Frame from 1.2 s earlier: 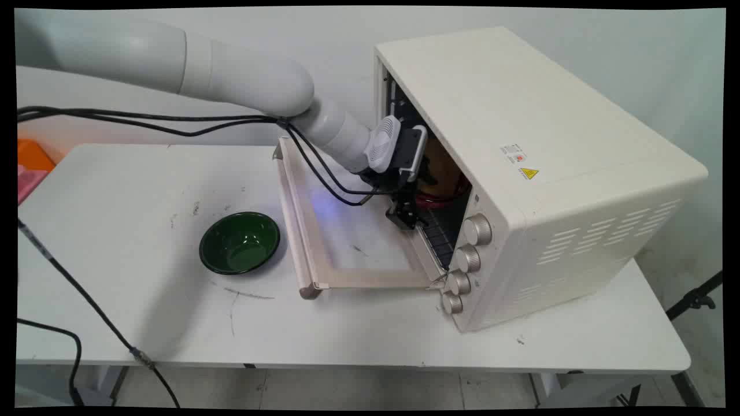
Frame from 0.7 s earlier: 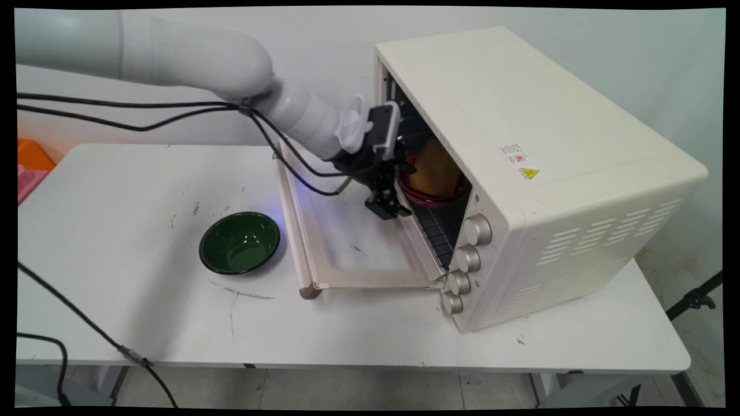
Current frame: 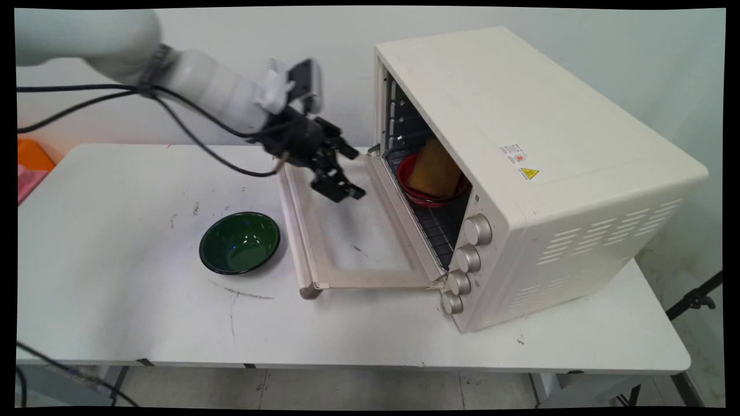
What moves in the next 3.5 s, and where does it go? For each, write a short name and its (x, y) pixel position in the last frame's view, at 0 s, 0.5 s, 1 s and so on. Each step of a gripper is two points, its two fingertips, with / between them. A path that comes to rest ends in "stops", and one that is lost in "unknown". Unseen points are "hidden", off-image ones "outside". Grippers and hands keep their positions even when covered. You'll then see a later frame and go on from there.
black robot gripper: (356, 155)/(363, 194) (298, 168)/(304, 206) (258, 181)/(260, 218) (252, 194)/(242, 224) (268, 213)/(264, 218) (281, 218)/(278, 223) (294, 221)/(291, 226) (312, 210)/(311, 215)

